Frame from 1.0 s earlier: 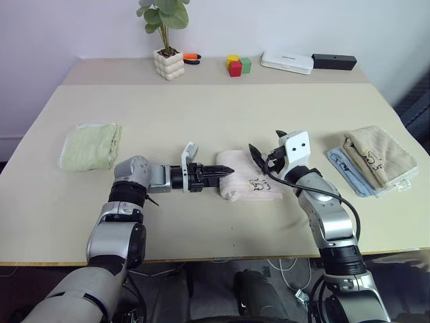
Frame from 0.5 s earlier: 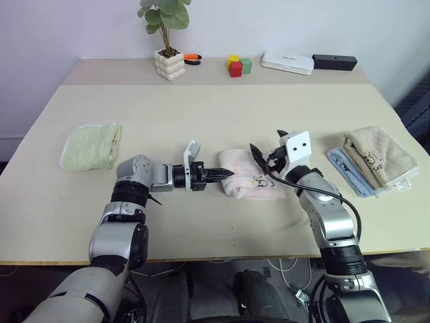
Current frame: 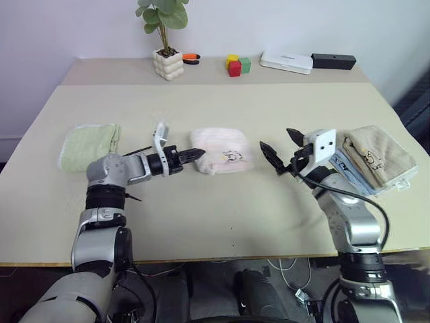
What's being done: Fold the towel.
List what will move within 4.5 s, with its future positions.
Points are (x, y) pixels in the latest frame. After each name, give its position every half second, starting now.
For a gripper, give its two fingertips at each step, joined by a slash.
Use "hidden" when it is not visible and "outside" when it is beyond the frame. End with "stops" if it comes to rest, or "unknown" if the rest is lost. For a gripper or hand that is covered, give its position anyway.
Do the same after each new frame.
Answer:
pink towel: (221, 150) (173, 116) (124, 81) (89, 96) (87, 112) (82, 125) (81, 134) stops
left gripper: (206, 151)/(204, 155) (171, 115)/(170, 120) (122, 75)/(122, 80) (86, 90)/(87, 95) (81, 109)/(82, 114) (75, 128)/(76, 134) (74, 143)/(75, 150) (84, 154)/(87, 163) (132, 159)/(149, 170) (156, 142)/(172, 161)
right gripper: (260, 141)/(286, 129) (247, 169)/(265, 149) (245, 175)/(261, 151) (255, 177)/(268, 152) (255, 176)/(268, 152) (256, 175)/(269, 151) (255, 174)/(268, 149) (253, 174)/(265, 149) (258, 171)/(269, 147) (277, 169)/(290, 143)

